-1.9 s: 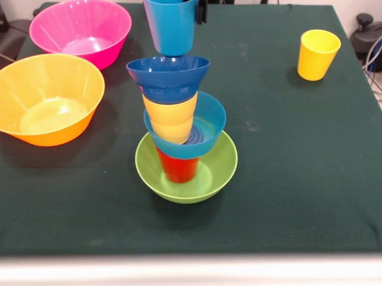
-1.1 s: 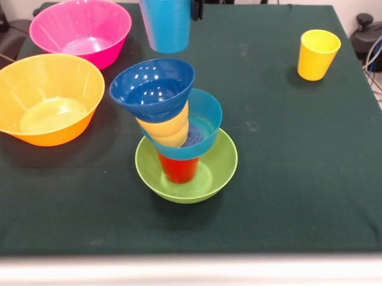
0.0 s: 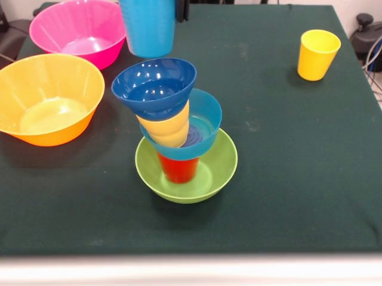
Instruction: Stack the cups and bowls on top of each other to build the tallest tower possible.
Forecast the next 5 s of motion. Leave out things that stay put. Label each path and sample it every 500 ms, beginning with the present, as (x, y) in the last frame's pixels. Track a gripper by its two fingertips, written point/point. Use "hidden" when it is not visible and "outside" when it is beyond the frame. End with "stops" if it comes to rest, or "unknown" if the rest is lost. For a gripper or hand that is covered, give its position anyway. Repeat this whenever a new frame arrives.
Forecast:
light blue cup: (148, 18) (156, 21) (169, 33) (171, 38) (170, 37) (169, 30) (168, 26) (160, 28) (150, 35) (147, 39) (147, 40)
gripper: (178, 20)/(178, 20) (186, 22)/(186, 22) (199, 35)/(199, 35) (202, 41)/(202, 41) (200, 40)/(200, 40) (199, 31)/(199, 31) (198, 26)/(198, 26) (191, 29)/(191, 29) (179, 37)/(179, 37) (177, 42)/(177, 42) (177, 43)/(177, 43)

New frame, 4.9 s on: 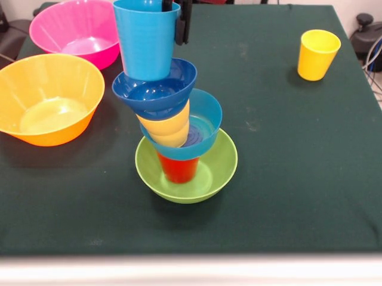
light blue cup: (147, 39) (148, 41) (151, 50) (154, 59) (162, 65) (162, 68) (164, 68) (153, 69) (149, 69) stops
dark blue bowl: (155, 89) (155, 89) (155, 89) (154, 86) (161, 85) (163, 86) (164, 86) (156, 87) (152, 88) stops
gripper: (177, 42)/(177, 42) (177, 44)/(177, 44) (180, 55)/(180, 55) (182, 63)/(182, 63) (197, 70)/(170, 63) (201, 70)/(171, 63) (203, 71)/(173, 63) (202, 59)/(171, 51) (199, 40)/(167, 32) (200, 36)/(167, 27) (218, 22)/(183, 14)

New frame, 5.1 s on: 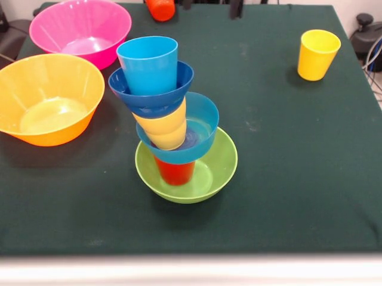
gripper: (235, 16)/(199, 8) outside outside (336, 4)/(306, 2) (307, 11)/(280, 8) (291, 8)/(267, 5) (281, 9)/(257, 6) (278, 19)/(253, 15) (277, 29)/(254, 26) (285, 34)/(263, 31) (299, 34)/(278, 32)

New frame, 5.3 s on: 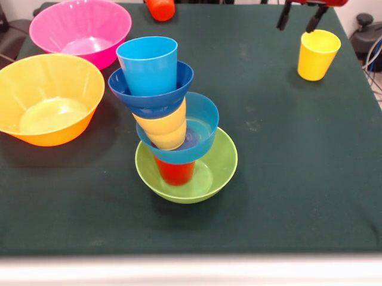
gripper: (305, 33)/(284, 31) (317, 33)/(296, 31) (310, 38)/(289, 35) (300, 47)/(280, 44) (287, 51)/(268, 47) (297, 45)/(276, 42) (312, 40)/(290, 36) (328, 47)/(305, 44) (332, 51)/(310, 49) (339, 49)/(318, 47) (341, 48)/(320, 46)

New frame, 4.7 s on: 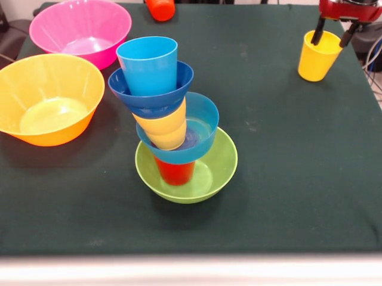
bright yellow cup: (319, 55) (319, 56) (318, 56) (318, 57) (318, 57) (318, 57) (318, 57) (317, 55) (311, 49) (302, 48) (296, 51)
gripper: (341, 48)/(320, 46) (341, 47)/(320, 45) (340, 46)/(319, 45) (340, 47)/(319, 45) (340, 47)/(319, 45) (342, 47)/(321, 45) (350, 45)/(329, 43) (353, 47)/(332, 46) (331, 62)/(313, 59) (308, 61)/(308, 61) (308, 66)/(308, 66)

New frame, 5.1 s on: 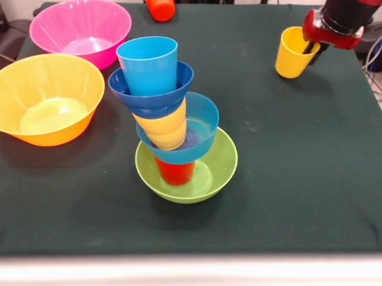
bright yellow cup: (296, 52) (281, 38) (248, 20) (261, 13) (284, 5) (252, 1) hidden hidden hidden hidden (107, 2)
gripper: (306, 66)/(306, 66) (300, 57)/(300, 57) (273, 37)/(273, 37) (282, 29)/(282, 29) (325, 8)/(325, 8) outside outside outside outside outside outside

